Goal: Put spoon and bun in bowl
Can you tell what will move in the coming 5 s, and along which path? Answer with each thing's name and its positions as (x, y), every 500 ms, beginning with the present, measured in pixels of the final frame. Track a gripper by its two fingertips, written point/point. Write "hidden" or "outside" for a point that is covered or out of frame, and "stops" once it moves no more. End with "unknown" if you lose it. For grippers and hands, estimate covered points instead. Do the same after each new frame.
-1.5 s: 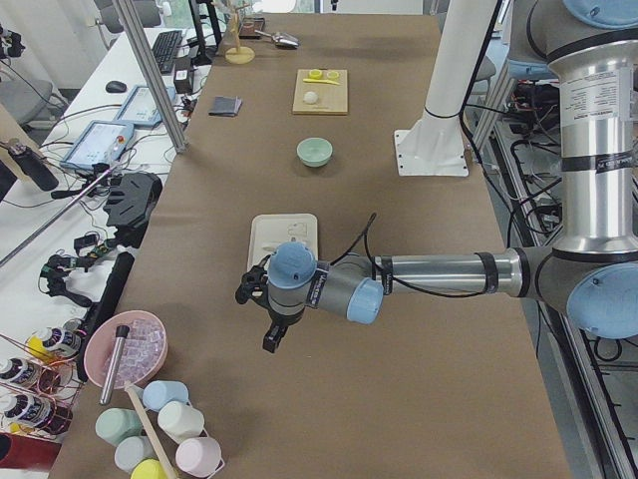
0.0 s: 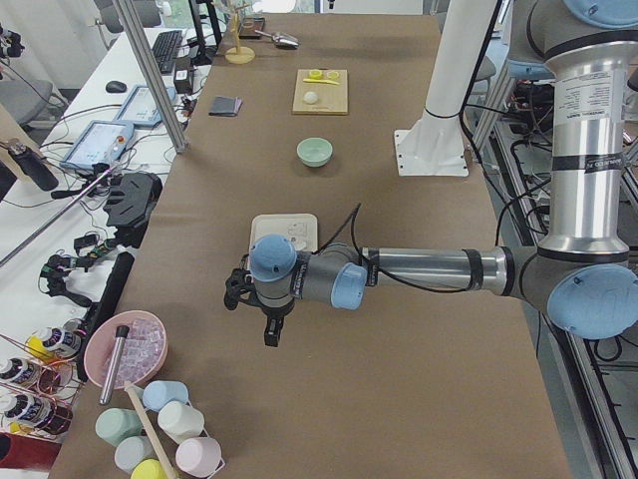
white spoon: hidden hidden hidden hidden hidden hidden (288, 244) (288, 244) (288, 244) (290, 230) (296, 188)
left gripper: (275, 346)/(267, 345) (278, 339)/(270, 338) (280, 333)/(273, 332) (283, 326)/(276, 325) (280, 300)/(273, 299) (276, 273)/(270, 271) (274, 256)/(269, 254) (275, 252)/(270, 249) (276, 249)/(271, 245) (280, 232)/(275, 228) (290, 191)/(286, 187)
right gripper: outside outside outside outside outside outside (307, 56)/(308, 53) (308, 62)/(309, 60) (308, 69)/(310, 66) (308, 75)/(310, 72) (308, 83)/(310, 79)

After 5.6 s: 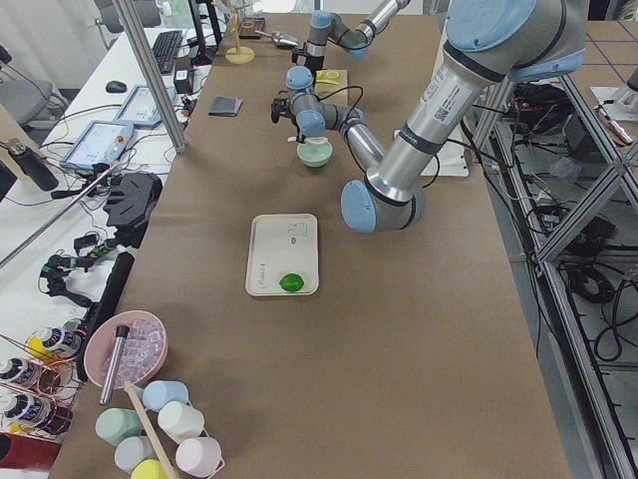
white round bun: hidden hidden hidden (314, 133) hidden hidden (321, 152) stops
left gripper: (302, 143)/(299, 140) (295, 150)/(293, 148) (286, 164)/(283, 162) (274, 187)/(268, 184) (271, 195)/(265, 193) (265, 211)/(259, 209) (258, 235)/(252, 233) (254, 272)/(247, 269) (258, 292)/(251, 289) (265, 305)/(258, 303) (271, 319)/(264, 317)
right gripper: (308, 92)/(310, 87) (306, 95)/(308, 90) (306, 108)/(309, 103) (311, 132)/(314, 127) (308, 121)/(311, 117) (307, 92)/(309, 89) (306, 46)/(308, 44) (307, 21)/(309, 19) outside outside outside

